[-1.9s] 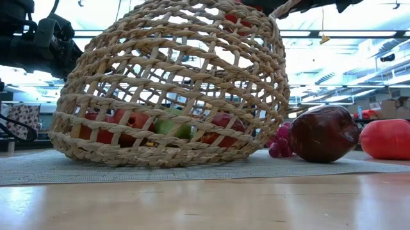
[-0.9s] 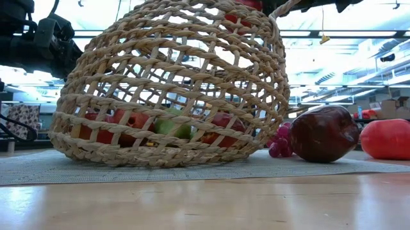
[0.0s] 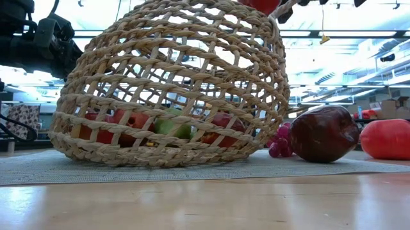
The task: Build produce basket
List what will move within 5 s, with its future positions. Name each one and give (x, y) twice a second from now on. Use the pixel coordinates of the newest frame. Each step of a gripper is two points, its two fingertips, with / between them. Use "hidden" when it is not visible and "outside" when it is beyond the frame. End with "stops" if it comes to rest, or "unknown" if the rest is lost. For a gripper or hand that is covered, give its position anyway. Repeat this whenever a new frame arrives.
bright red apple: (259, 3) (255, 1) (249, 1) (243, 1) (231, 2) hidden hidden hidden hidden hidden hidden
robot's right gripper: outside/(253, 0) outside outside outside outside outside outside outside outside outside outside

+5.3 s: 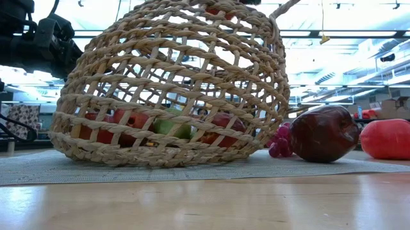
bright red apple: (220, 6) hidden hidden hidden hidden (204, 29) (207, 45) (211, 65) (211, 81) (206, 94) (202, 106)
robot's right gripper: outside/(220, 6) outside/(226, 24) outside outside outside (196, 7)/(208, 38) (200, 38)/(212, 58) (208, 61)/(211, 71) (201, 65)/(208, 77) (227, 16)/(231, 35) outside/(297, 22)

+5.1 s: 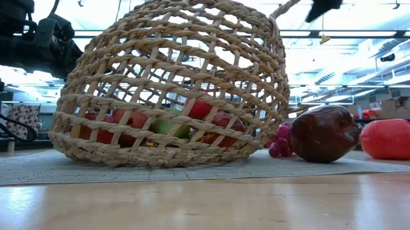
long red pepper: hidden hidden hidden hidden hidden hidden hidden hidden (375, 49) (311, 17) (264, 7)
robot's right gripper: outside/(310, 22) (394, 39)/(377, 59) outside/(408, 52) outside outside outside outside outside (371, 48)/(393, 65) (298, 7)/(304, 31) outside/(253, 10)

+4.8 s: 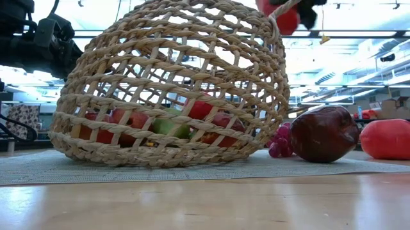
long red pepper: (278, 11) (242, 1) hidden hidden hidden hidden hidden hidden hidden (248, 5) (233, 14)
robot's right gripper: (272, 5)/(272, 24) outside outside outside outside outside outside outside outside (246, 19)/(259, 17) (224, 4)/(227, 16)

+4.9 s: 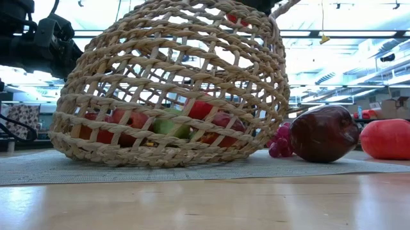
long red pepper: (237, 12) (217, 21) (211, 60) (222, 75) (202, 106) (185, 124) (179, 131) stops
robot's right gripper: (229, 7)/(233, 15) (209, 5)/(205, 25) (213, 61)/(210, 69) (226, 71)/(219, 76) (227, 35)/(220, 47) (254, 36)/(252, 48) (287, 40)/(285, 54) (307, 64)/(305, 79) (321, 65)/(306, 87) (322, 99)/(300, 110) (319, 125)/(295, 133)

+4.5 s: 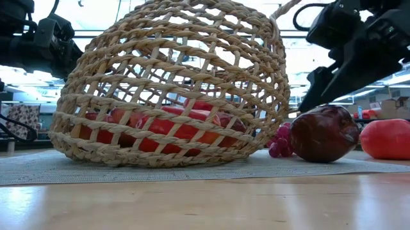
dark red apple: (324, 134) (326, 127) (327, 120) (328, 106) (334, 83) (312, 38) (294, 6) (285, 11) (279, 13) (264, 18) (249, 23)
robot's right gripper: (322, 99)/(300, 110) (319, 125)/(295, 133) (324, 130)/(297, 133) (322, 92)/(299, 104) (322, 59)/(309, 83) (304, 11)/(295, 43) outside/(285, 7) outside/(280, 13) outside/(274, 13) outside outside/(239, 11)

